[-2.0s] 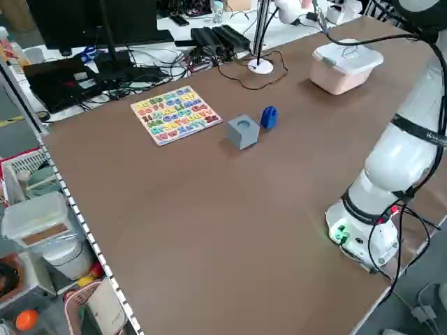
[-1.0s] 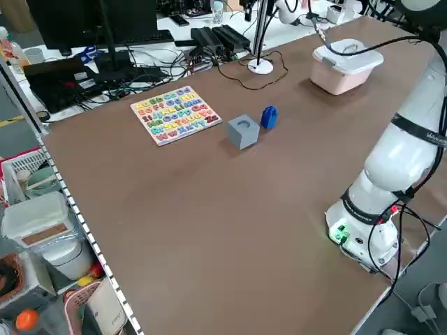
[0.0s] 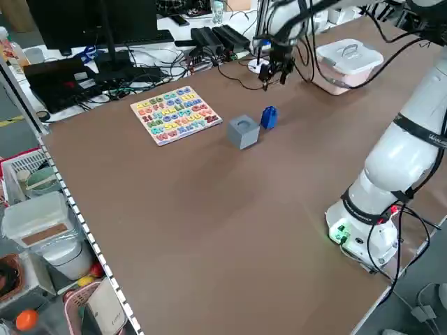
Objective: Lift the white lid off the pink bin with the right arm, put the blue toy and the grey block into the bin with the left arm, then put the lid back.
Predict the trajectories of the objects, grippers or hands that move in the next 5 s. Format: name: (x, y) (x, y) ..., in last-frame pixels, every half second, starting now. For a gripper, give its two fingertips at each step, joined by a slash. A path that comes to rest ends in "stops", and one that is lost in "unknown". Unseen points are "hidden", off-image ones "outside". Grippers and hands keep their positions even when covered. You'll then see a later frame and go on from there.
white lid with handle: (348, 56) (348, 56) (348, 56) (348, 56) (348, 56) (348, 56) (348, 56) (348, 56) (349, 56) (350, 56) (357, 42)
blue toy: (269, 117) (269, 117) (269, 117) (269, 115) (267, 101) (265, 87) (264, 76) (266, 75) (267, 75) (267, 75) (281, 59)
left gripper: (265, 90)/(283, 84) (265, 107)/(282, 100) (266, 113)/(279, 107) (266, 115)/(277, 109) (264, 99)/(274, 94) (262, 83)/(272, 79) (261, 70)/(270, 67) (264, 70)/(272, 66) (265, 70)/(272, 66) (265, 70)/(272, 66) (279, 53)/(285, 50)
right gripper: outside outside outside (359, 42)/(377, 43) (353, 41)/(370, 44) (346, 41)/(364, 44) (342, 41)/(358, 44) (346, 44)/(353, 46) (347, 45)/(351, 46) (348, 45)/(351, 45) (355, 32)/(358, 32)

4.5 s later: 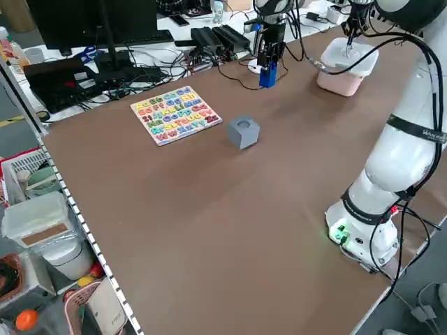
white lid with handle: (350, 56) (357, 42) (363, 29) hidden hidden hidden hidden hidden (391, 10) hidden hidden
blue toy: (267, 75) (281, 59) (294, 42) (315, 45) (339, 52) (353, 56) hidden hidden hidden hidden hidden
left gripper: (265, 70)/(272, 66) (279, 53)/(285, 50) (293, 37)/(298, 33) (315, 40)/(319, 37) (339, 49)/(343, 45) (346, 52)/(351, 48) (328, 49)/(334, 44) (306, 58)/(313, 52) (278, 87)/(287, 77) (265, 100)/(273, 94) (252, 114)/(258, 110)
right gripper: (348, 45)/(351, 45) (355, 32)/(358, 32) (362, 19)/(365, 19) outside outside outside outside outside outside outside outside

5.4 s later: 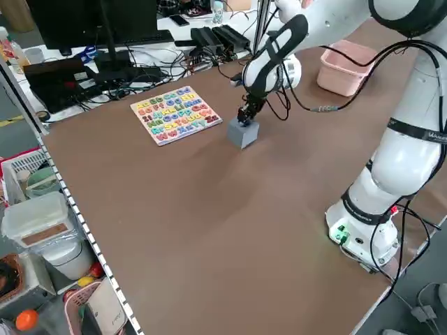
white lid with handle: hidden hidden (383, 10) hidden hidden hidden hidden hidden hidden (363, 24) (360, 37)
grey block with hole: (243, 132) (266, 99) (289, 70) (311, 59) (332, 49) (350, 43) (347, 57) (345, 71) stops
left gripper: (242, 126)/(247, 123) (265, 92)/(269, 89) (287, 62)/(292, 59) (309, 52)/(314, 49) (332, 42)/(336, 39) (348, 34)/(352, 30) (342, 31)/(348, 27) (335, 28)/(343, 24) (300, 21)/(307, 17) (268, 16)/(276, 12) (250, 14)/(266, 10)
right gripper: outside outside outside outside outside outside outside outside outside (360, 15)/(364, 16) (355, 28)/(359, 28)

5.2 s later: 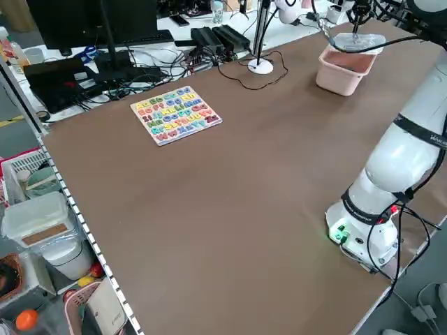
white lid with handle: (359, 43) (355, 48) (352, 52) (350, 55) stops
right gripper: (353, 33)/(357, 33) (351, 37)/(355, 38) (350, 41)/(353, 42) (348, 43)/(352, 44) (347, 44)/(352, 45) (347, 44)/(352, 45) (345, 43)/(353, 44) (344, 36)/(356, 38) (348, 20)/(364, 22) outside outside

